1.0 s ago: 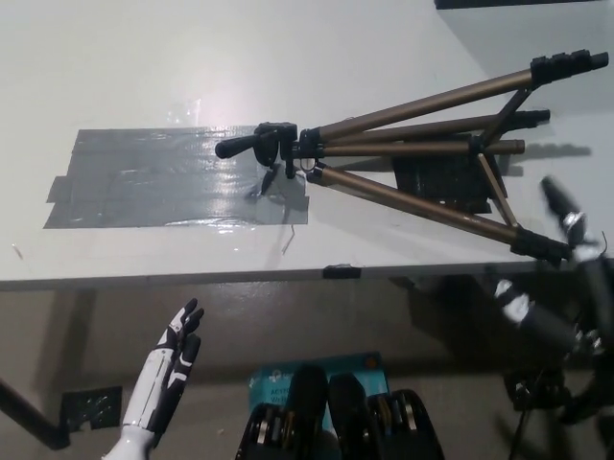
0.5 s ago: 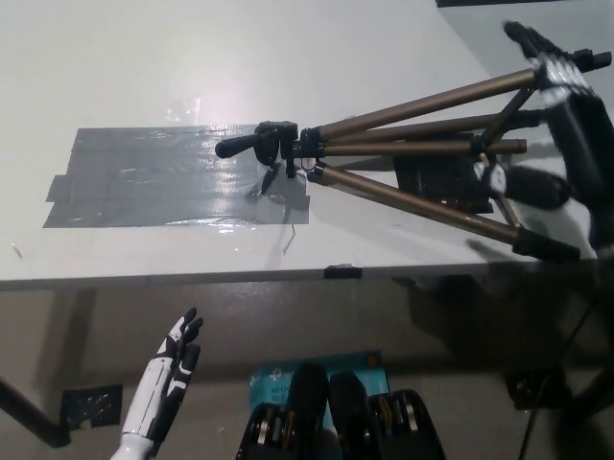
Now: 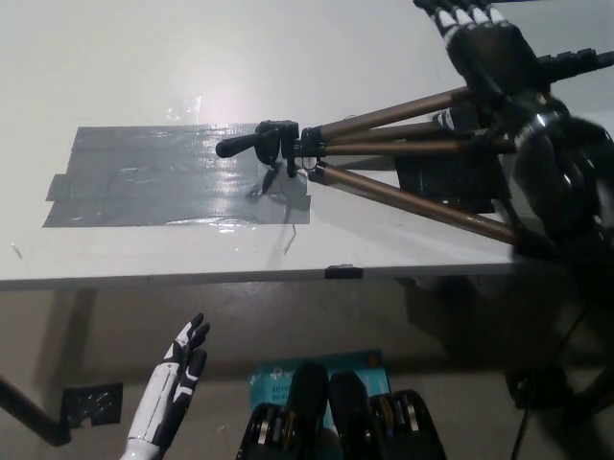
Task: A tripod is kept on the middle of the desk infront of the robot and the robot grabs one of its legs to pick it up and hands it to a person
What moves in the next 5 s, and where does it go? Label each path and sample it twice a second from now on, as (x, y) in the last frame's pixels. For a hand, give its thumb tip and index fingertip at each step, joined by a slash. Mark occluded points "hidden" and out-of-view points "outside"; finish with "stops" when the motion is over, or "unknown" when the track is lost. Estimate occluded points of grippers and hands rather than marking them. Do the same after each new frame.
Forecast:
bronze and black tripod: (422, 150) (428, 147) (432, 144) (426, 142) (405, 133) (368, 97) (350, 67) (351, 62) (336, 74) hidden hidden
left robot hand: (201, 352)/(201, 313) (209, 340)/(209, 299) (212, 337)/(213, 296) (214, 338)/(214, 299) (213, 337)/(213, 299) (211, 334)/(211, 296) (212, 335)/(212, 297) (213, 340)/(213, 303) (213, 343)/(213, 306) stops
right robot hand: (434, 119)/(416, 1) (451, 119)/(430, 28) (453, 110)/(438, 46) (450, 98)/(429, 63) (420, 77)/(391, 16) (381, 40)/(355, 5) (370, 21)/(348, 0) (374, 27)/(353, 0) (358, 67)/(334, 2) (349, 111)/(323, 8) (399, 158)/(393, 32)
human hand: outside outside outside outside outside outside outside (345, 7)/(358, 4) (339, 21)/(342, 35) outside outside

